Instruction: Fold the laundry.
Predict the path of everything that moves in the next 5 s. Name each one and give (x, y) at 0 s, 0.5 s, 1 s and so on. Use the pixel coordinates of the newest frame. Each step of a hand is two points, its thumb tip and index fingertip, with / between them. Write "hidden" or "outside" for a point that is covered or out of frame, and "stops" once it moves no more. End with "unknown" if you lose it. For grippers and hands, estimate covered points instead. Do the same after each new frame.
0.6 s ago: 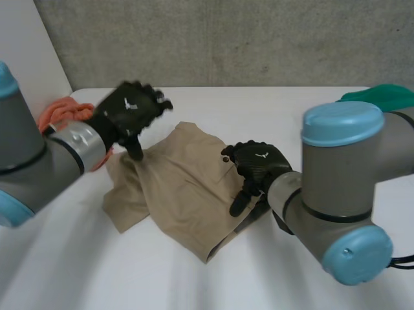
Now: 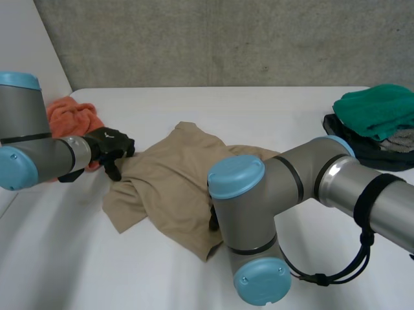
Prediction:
khaki shorts: (190, 187) (184, 172) (180, 159) (176, 138) (170, 86) (187, 157) (201, 183) (201, 183) (204, 178) (207, 174) (219, 221)
left robot hand: (116, 178)/(131, 153) (125, 142)/(136, 124) (129, 112)/(137, 98) (121, 102)/(127, 88) outside (94, 23)/(96, 3) (121, 127)/(123, 85) (136, 271)/(158, 237) (130, 239)/(147, 217) (124, 208)/(136, 197) (118, 262)/(137, 244)
right robot hand: (213, 227)/(212, 191) (228, 210)/(227, 163) (241, 188)/(238, 139) (246, 152)/(238, 132) outside (270, 59)/(268, 22) (277, 144)/(260, 91) (290, 235)/(257, 202) (289, 229)/(267, 207) (289, 223)/(276, 212) (327, 267)/(310, 265)

